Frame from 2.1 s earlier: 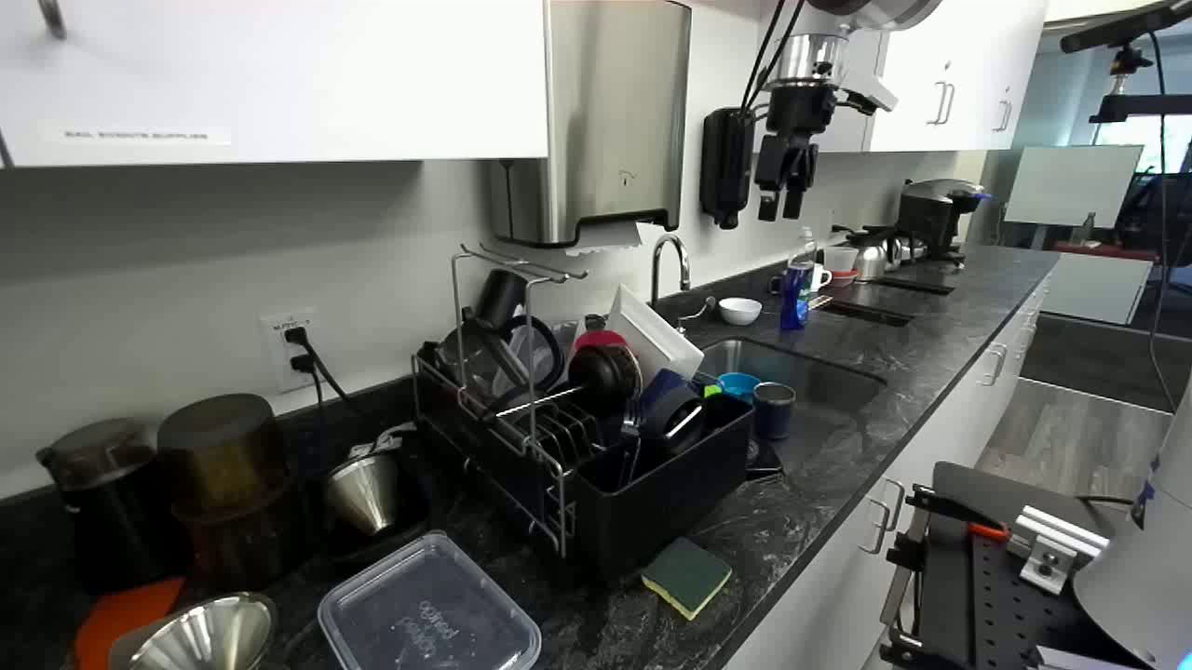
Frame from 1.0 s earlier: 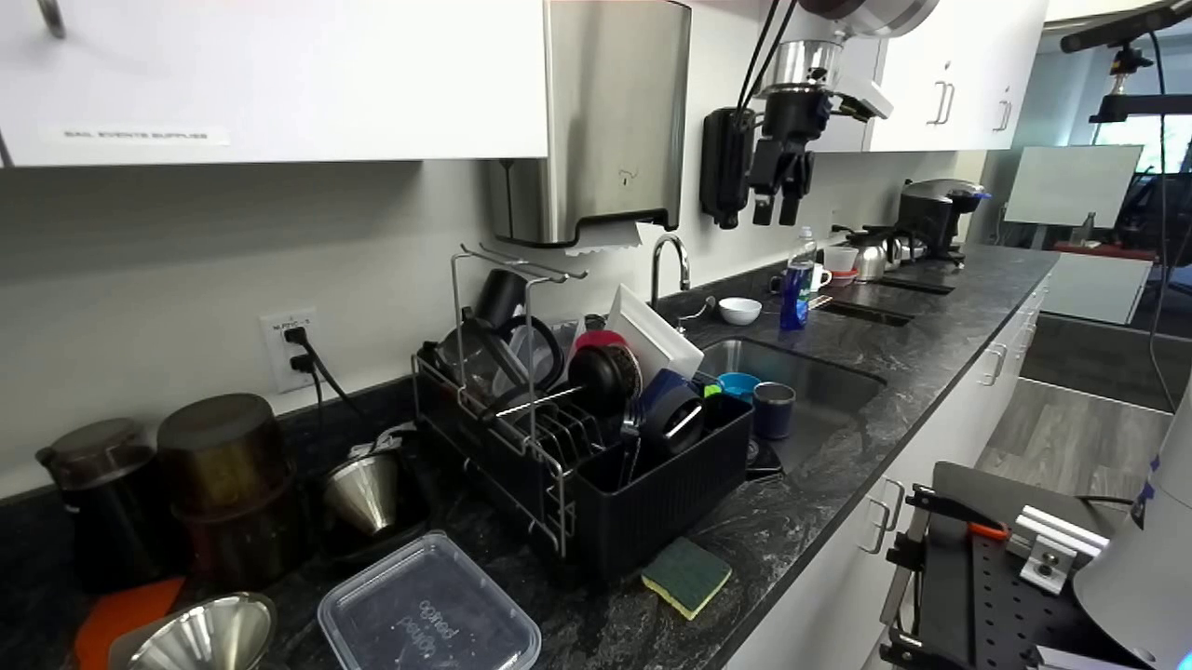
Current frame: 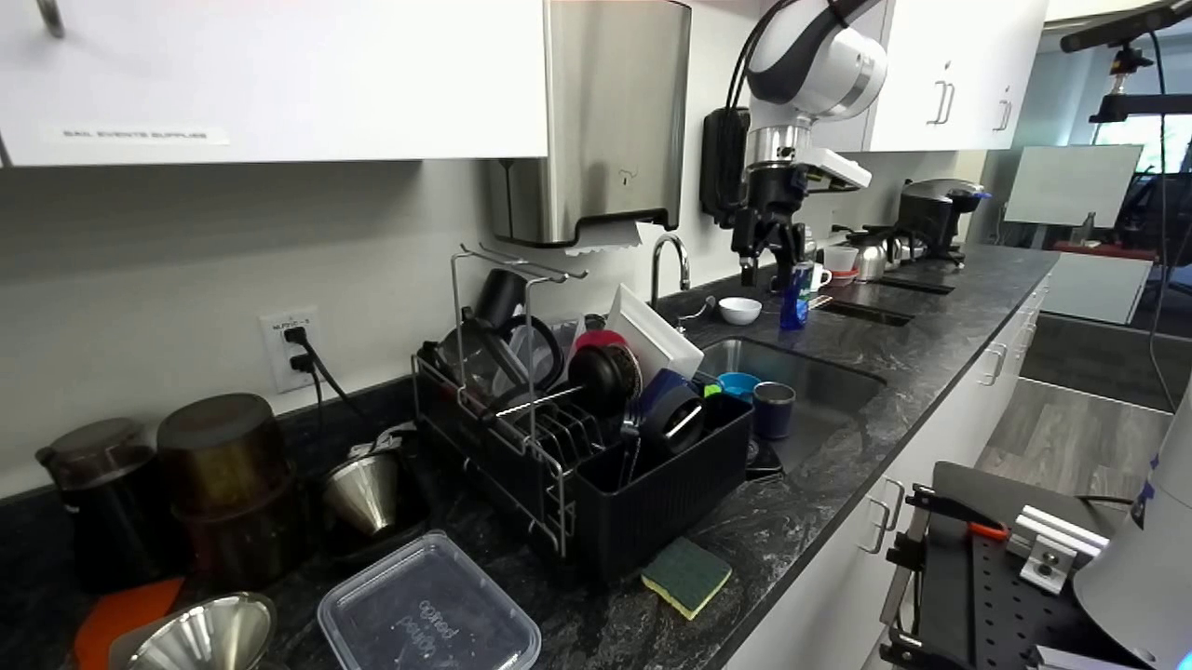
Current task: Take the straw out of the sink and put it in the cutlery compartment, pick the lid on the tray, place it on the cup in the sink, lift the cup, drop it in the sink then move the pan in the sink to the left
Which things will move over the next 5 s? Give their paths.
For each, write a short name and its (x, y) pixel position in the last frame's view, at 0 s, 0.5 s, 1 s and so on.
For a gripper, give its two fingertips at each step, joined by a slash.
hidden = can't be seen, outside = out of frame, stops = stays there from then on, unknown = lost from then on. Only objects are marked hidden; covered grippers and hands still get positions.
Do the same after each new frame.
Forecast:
gripper: (781, 291)/(751, 288) (765, 311)/(732, 307) (768, 336)/(733, 333) (765, 370)/(730, 371) (760, 376)/(725, 378) (760, 377)/(726, 380) (752, 389)/(718, 393) (754, 413)/(720, 417) (762, 439)/(727, 443) (765, 439)/(729, 442) (768, 449)/(733, 452)

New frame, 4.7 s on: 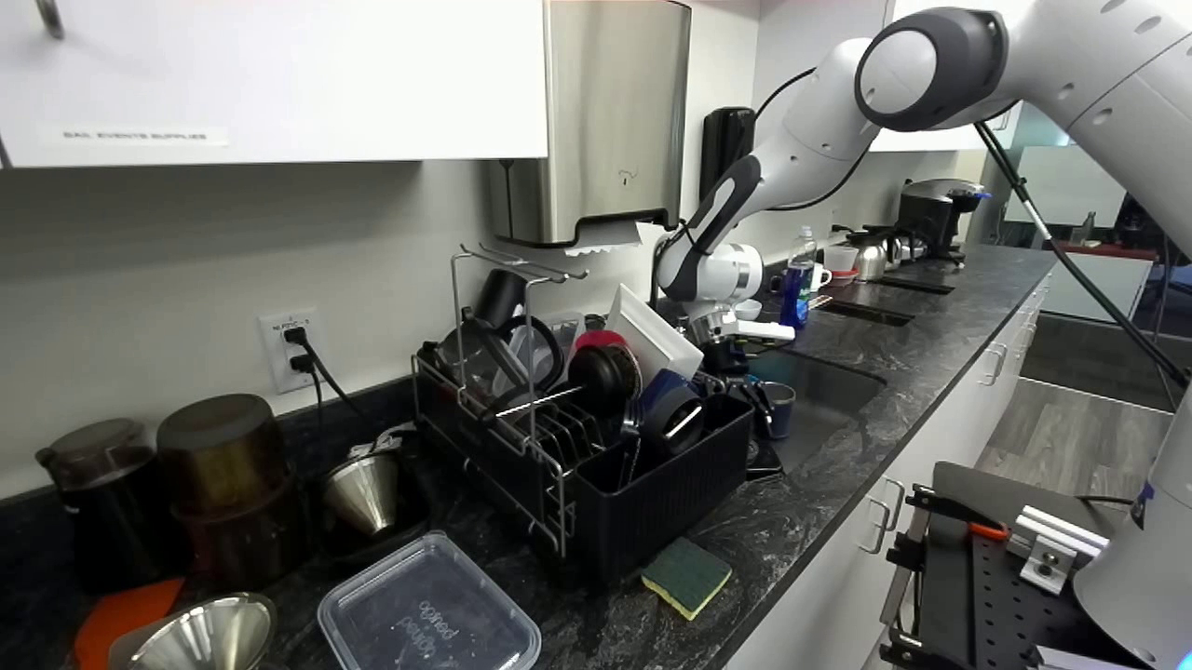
gripper: (766, 440)/(731, 443) (768, 452)/(732, 456) (769, 462)/(733, 466) (769, 465)/(732, 469) (778, 462)/(741, 466) (779, 460)/(742, 462) (772, 467)/(735, 472) (779, 472)/(745, 483) (780, 471)/(748, 484) (778, 472)/(747, 486) (781, 480)/(757, 493)

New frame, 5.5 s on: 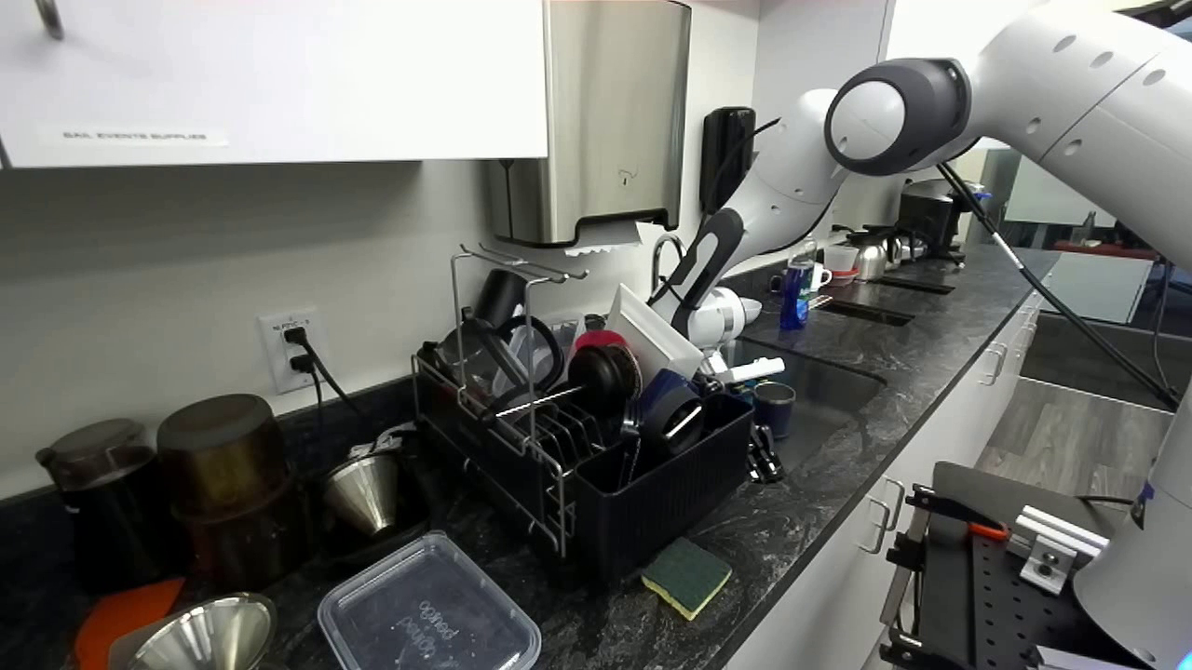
metal straw: (751, 471) (745, 463) (737, 439) (748, 439) (763, 426) (778, 409) (793, 390) (810, 365) (827, 333) (820, 316) (800, 314)
gripper: (776, 488)/(767, 493) (765, 477)/(761, 479) (751, 441)/(747, 443) (766, 442)/(762, 444) (795, 442)/(791, 444) (810, 424)/(805, 424) (827, 407)/(822, 406) (843, 376)/(838, 374) (864, 340)/(859, 337) (864, 317)/(858, 314) (832, 317)/(825, 313)

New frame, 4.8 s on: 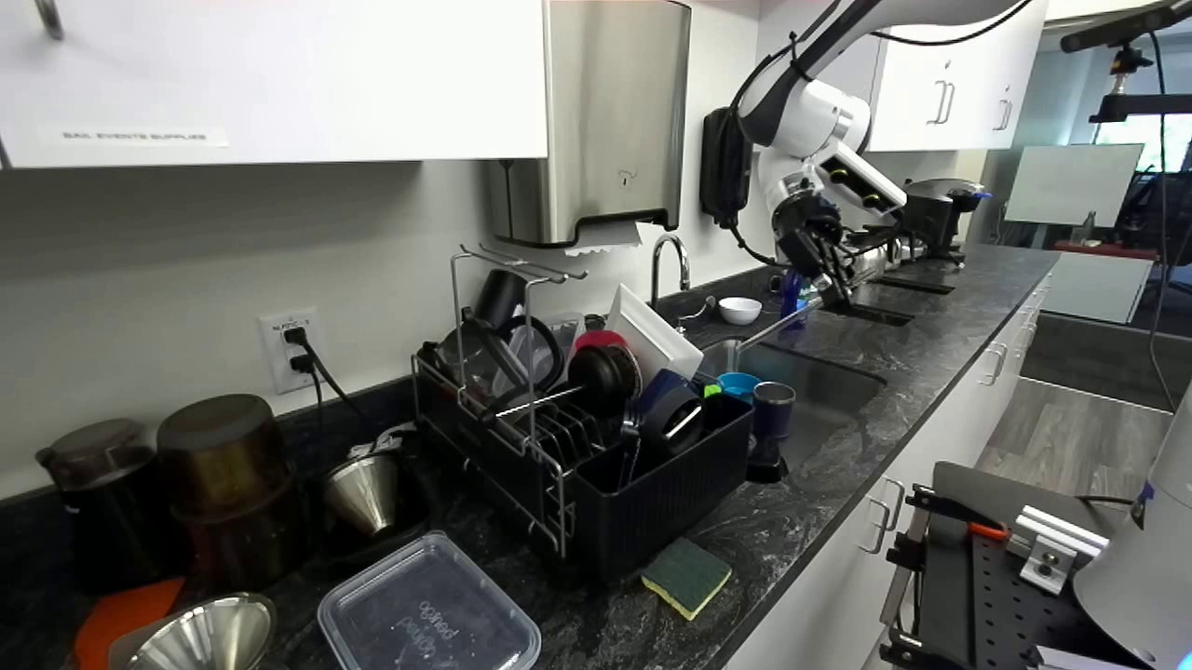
metal straw: (805, 311) (792, 320) (788, 329) (791, 331) (801, 337) (831, 329) (834, 289) (813, 287) (791, 286) (776, 288) (773, 297)
gripper: (843, 313)/(837, 310) (822, 325)/(815, 321) (822, 332)/(815, 328) (822, 332)/(815, 328) (836, 339)/(828, 335) (872, 325)/(863, 321) (875, 280)/(866, 274) (841, 256)/(831, 249) (818, 253)/(807, 247) (811, 275)/(800, 270) (805, 286)/(794, 281)

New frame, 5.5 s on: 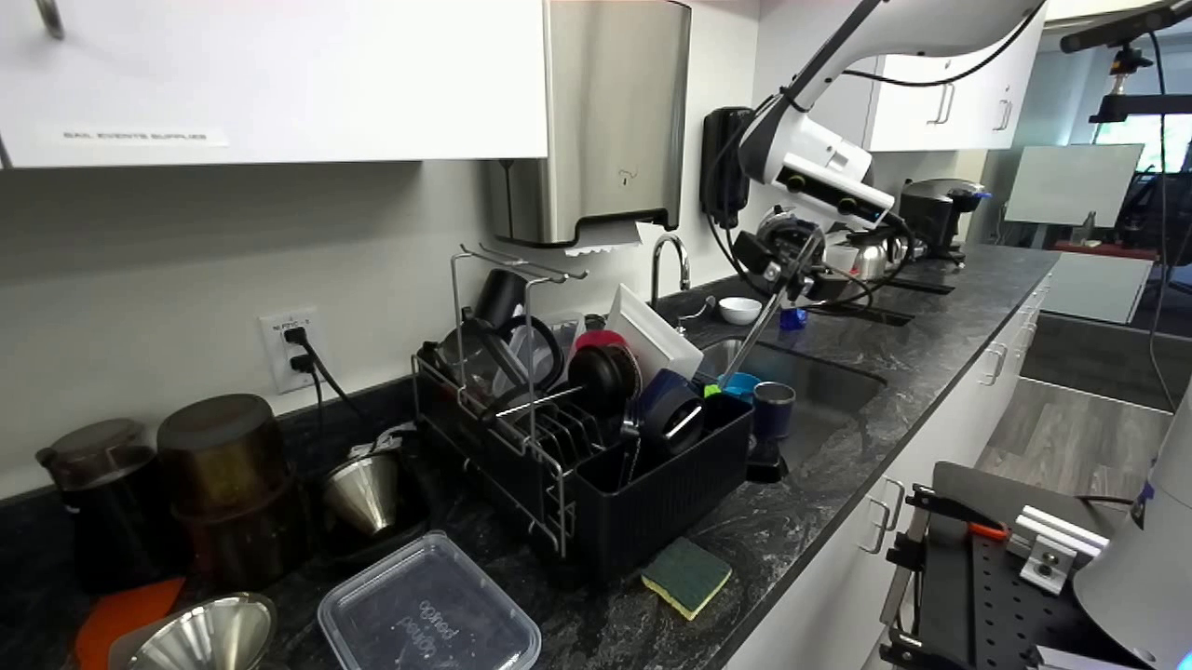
metal straw: (769, 307) (764, 323) (759, 333) (752, 343) (745, 354) (740, 368) (736, 382) (729, 391) (721, 401) (715, 406) (710, 416)
gripper: (795, 299)/(784, 294) (789, 314)/(778, 309) (782, 323)/(771, 318) (771, 331)/(761, 326) (765, 342)/(754, 337) (761, 356)/(751, 351) (757, 368)/(747, 364) (750, 379)/(740, 375) (743, 389)/(733, 385) (746, 392)/(728, 385) (765, 395)/(708, 373)

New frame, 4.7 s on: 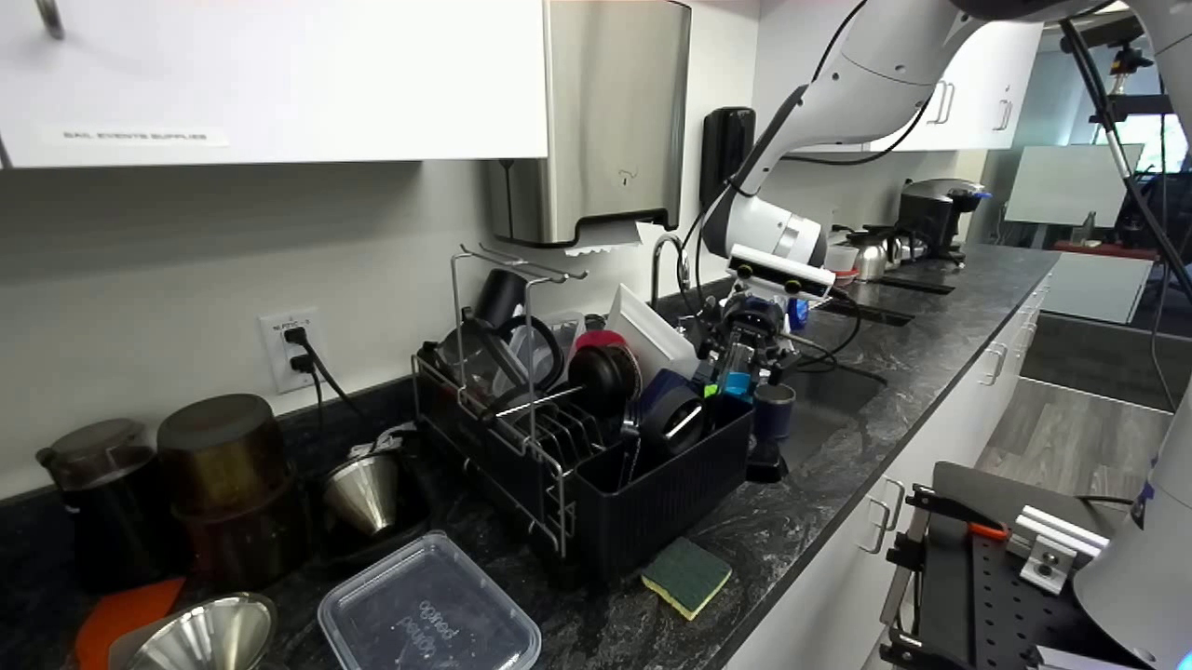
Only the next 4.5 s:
gripper: (753, 394)/(720, 381) (770, 394)/(702, 368) (772, 379)/(704, 350) (788, 353)/(721, 321) (859, 361)/(802, 329) (845, 370)/(807, 340) (827, 372)/(797, 348) (804, 371)/(775, 354) (789, 367)/(757, 357) (789, 366)/(754, 359)

